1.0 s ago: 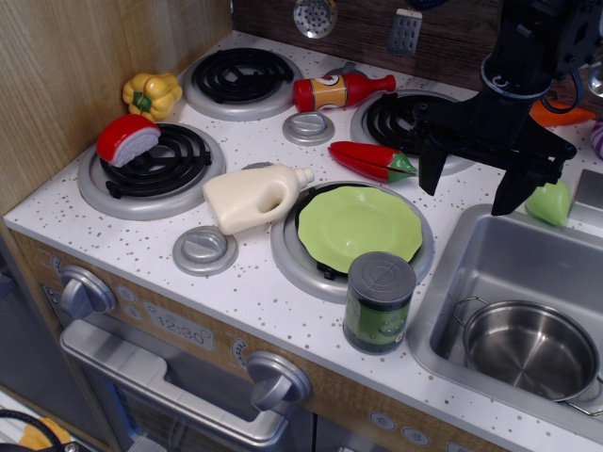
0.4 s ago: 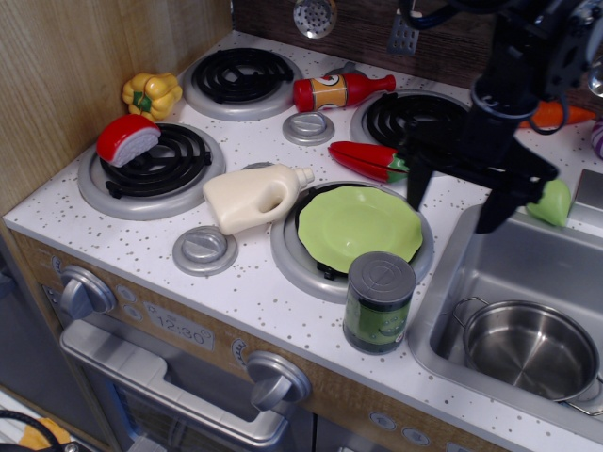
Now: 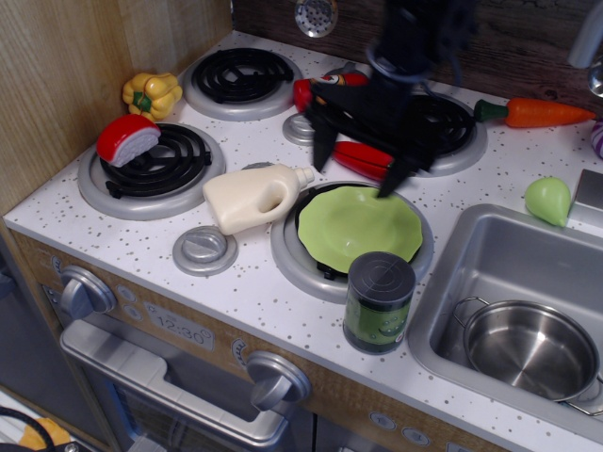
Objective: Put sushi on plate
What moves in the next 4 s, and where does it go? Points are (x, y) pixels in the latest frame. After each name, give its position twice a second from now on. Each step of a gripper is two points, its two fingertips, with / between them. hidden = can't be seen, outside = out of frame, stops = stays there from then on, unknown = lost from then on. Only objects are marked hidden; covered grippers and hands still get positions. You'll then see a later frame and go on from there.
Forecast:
red and white toy sushi: (128, 140) (128, 140) (128, 140) (125, 140) (119, 138) (208, 137) (326, 174) (389, 234) (383, 230)
black robot gripper: (318, 171)/(383, 197) (184, 113)/(238, 143) (104, 114)/(153, 144) (93, 134)/(133, 159) (95, 146)/(123, 165) (181, 147)/(218, 165) (298, 189)/(342, 206) (359, 245)/(410, 262) (345, 234)/(407, 256)

